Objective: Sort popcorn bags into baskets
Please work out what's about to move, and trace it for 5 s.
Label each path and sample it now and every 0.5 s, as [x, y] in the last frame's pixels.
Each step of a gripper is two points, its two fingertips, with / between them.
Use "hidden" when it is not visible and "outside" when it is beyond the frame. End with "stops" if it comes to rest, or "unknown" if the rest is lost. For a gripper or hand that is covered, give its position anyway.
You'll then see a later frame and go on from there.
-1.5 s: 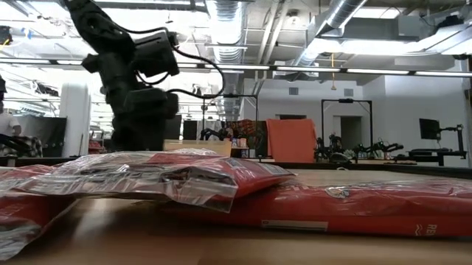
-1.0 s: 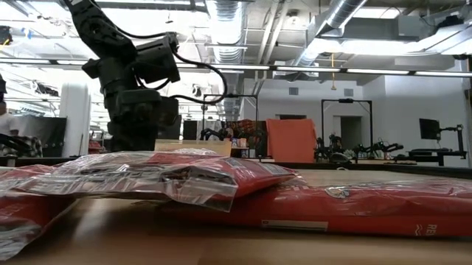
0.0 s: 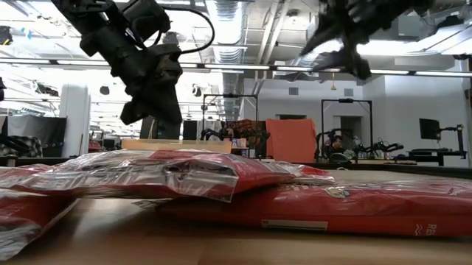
red popcorn bag in clear wrap: hidden hidden hidden hidden [212, 119] [209, 90] [201, 106] [214, 86] [213, 88] [216, 84] [217, 85]
red popcorn bag in clear wrap: [264, 171] [265, 171] [267, 171] [272, 171] [279, 172] stops
robot's left gripper: [180, 123]/[181, 121] [170, 162]/[181, 146] [165, 195]/[175, 190] [187, 177]/[188, 177] [208, 114]/[208, 114] [196, 89]/[196, 88] [192, 101]/[192, 101] [202, 83]/[202, 83] [201, 83]/[201, 83] [204, 79]/[204, 79] [203, 79]/[203, 79]
robot's right gripper: [300, 56]/[309, 73] [303, 73]/[314, 91] [304, 73]/[315, 91] [306, 75]/[318, 94] [289, 69]/[300, 89] [261, 57]/[269, 79] [258, 52]/[266, 74] [248, 61]/[254, 80] [225, 68]/[231, 86] [239, 71]/[245, 88] [227, 78]/[233, 95]

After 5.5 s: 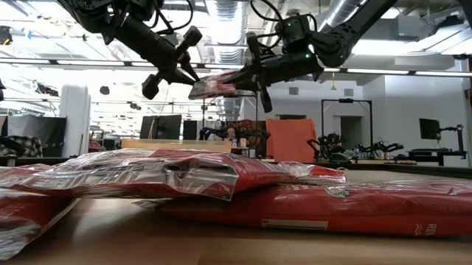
red popcorn bag in clear wrap: [218, 85] [225, 104] [215, 128] [213, 128] [216, 140] [217, 146] stops
robot's left gripper: [200, 83]/[201, 82] [175, 81]/[188, 68] [158, 82]/[173, 70] [158, 83]/[173, 71] [158, 83]/[173, 71] [154, 88]/[170, 77] [153, 88]/[170, 77] [155, 89]/[170, 78] [207, 98]/[207, 97] [234, 124]/[234, 124] [227, 135]/[227, 135]
robot's right gripper: [224, 84]/[225, 85] [232, 107]/[233, 108] [213, 120]/[215, 123] [212, 121]/[214, 124] [213, 118]/[220, 126] [238, 136]/[241, 138] [238, 137]/[240, 137] [229, 131]/[229, 131] [273, 46]/[273, 46] [290, 40]/[291, 40] [290, 42]/[290, 42]

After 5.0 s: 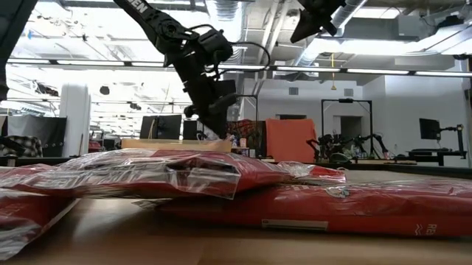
red popcorn bag in clear wrap: [279, 172] [279, 172] [279, 172] [279, 172] [279, 172] [276, 172] [268, 171] [263, 165] [257, 147] [226, 137] [186, 129]
robot's left gripper: [225, 137]/[225, 137] [230, 140]/[230, 140] [218, 142]/[218, 142] [213, 67]/[215, 63] [191, 93]/[204, 68] [205, 139]/[218, 112] [226, 176]/[240, 146] [229, 177]/[238, 158] [233, 128]/[236, 113] [210, 25]/[210, 20] [173, 14]/[173, 12]
robot's right gripper: [290, 42]/[290, 42] [290, 42]/[291, 42] [290, 42]/[291, 42] [337, 85]/[341, 92] [347, 131]/[370, 151] [317, 165]/[342, 189] [278, 170]/[302, 193] [264, 176]/[279, 190] [262, 164]/[263, 165] [237, 106]/[238, 107] [187, 100]/[188, 102]

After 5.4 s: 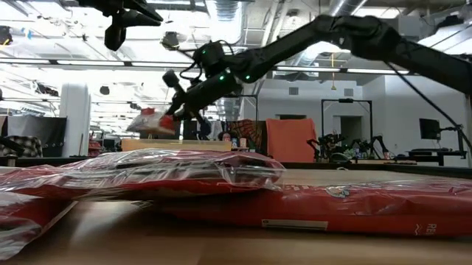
red popcorn bag in clear wrap: [151, 123] [159, 132] [159, 143] [157, 146] stops
red popcorn bag in clear wrap: [161, 174] [161, 174] [161, 174] [161, 174] [161, 174] [161, 174] [162, 175] [165, 175] [201, 172] [207, 154] [234, 167]
red popcorn bag in clear wrap: [324, 208] [324, 208] [324, 208] [324, 208] [324, 208] [324, 208] [324, 209] [323, 210] [296, 204] [217, 177] [215, 175]
red popcorn bag in clear wrap: [18, 208] [18, 208] [18, 208] [18, 208] [18, 208] [18, 208] [18, 208] [18, 208] [58, 189] [101, 179] [107, 177]
robot's left gripper: [162, 22]/[163, 20] [161, 26]/[161, 23] [161, 26]/[161, 24] [152, 43]/[153, 40] [145, 83]/[148, 61] [167, 109]/[174, 75] [161, 117]/[173, 54] [24, 114]/outside outside [96, 184]/[96, 184] [118, 137]/[118, 137]
robot's right gripper: [162, 118]/[163, 120] [168, 127]/[171, 130] [163, 127]/[174, 137] [196, 111]/[205, 118] [287, 35]/[294, 44] [393, 27]/[413, 44] [400, 120]/[428, 151] outside [397, 203]/[417, 215] [250, 172]/[269, 179] [268, 116]/[285, 129]

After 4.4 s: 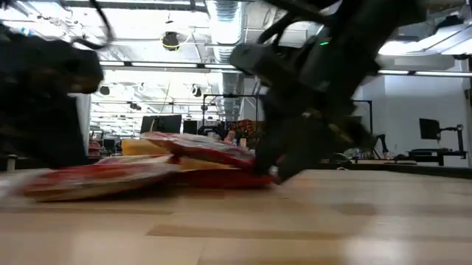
red popcorn bag in clear wrap: [201, 150] [233, 167] [236, 168] [237, 168] [242, 167] [240, 169] [237, 168] [240, 156] [243, 144] [225, 116] [216, 114]
red popcorn bag in clear wrap: [100, 179] [105, 177] [116, 177] [122, 177] [122, 177] [122, 177] [122, 177] [117, 177] [112, 178] stops
robot's left gripper: [84, 180]/[84, 180] [104, 165]/[104, 165] [169, 109]/[175, 100] [206, 132]/[218, 117] [207, 174]/[215, 168] [204, 180]/[208, 177] [201, 183]/[205, 180] [203, 172]/[207, 168] [199, 98]/[202, 92] [179, 49]/[181, 42] [159, 56]/[161, 51]
robot's right gripper: [262, 173]/[281, 181] [256, 131]/[273, 144] [276, 117]/[303, 128] [271, 147]/[299, 159] [268, 149]/[295, 160] [258, 164]/[285, 177] [250, 172]/[269, 184] [259, 176]/[260, 177] [264, 138]/[265, 138] [245, 92]/[245, 92] [216, 114]/[216, 114]

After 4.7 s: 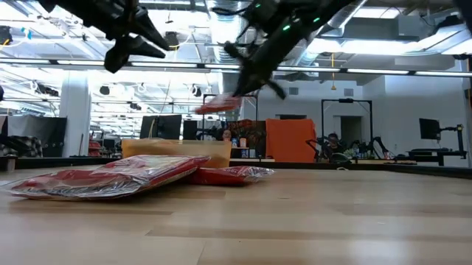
red popcorn bag in clear wrap: [218, 105] [214, 120] [210, 135] hidden hidden hidden hidden hidden hidden hidden hidden
robot's left gripper: [168, 53]/[170, 48] [158, 56]/[160, 50] [156, 59]/[159, 54] [152, 66]/[158, 55] [154, 91]/[157, 79] [133, 127]/[136, 109] [93, 109]/[102, 84] [97, 163]/[110, 134] [110, 187]/[124, 161] [115, 186]/[130, 160] [124, 183]/[140, 157]
robot's right gripper: [232, 99]/[232, 99] [215, 121]/[215, 122] [215, 128]/[219, 130] [217, 115]/[229, 123] [251, 73]/[262, 82] [284, 27]/[299, 47] [245, 97]/[268, 126] [199, 137]/[225, 167] [195, 137]/[219, 164] [197, 136]/[220, 163] [194, 157]/[218, 182]

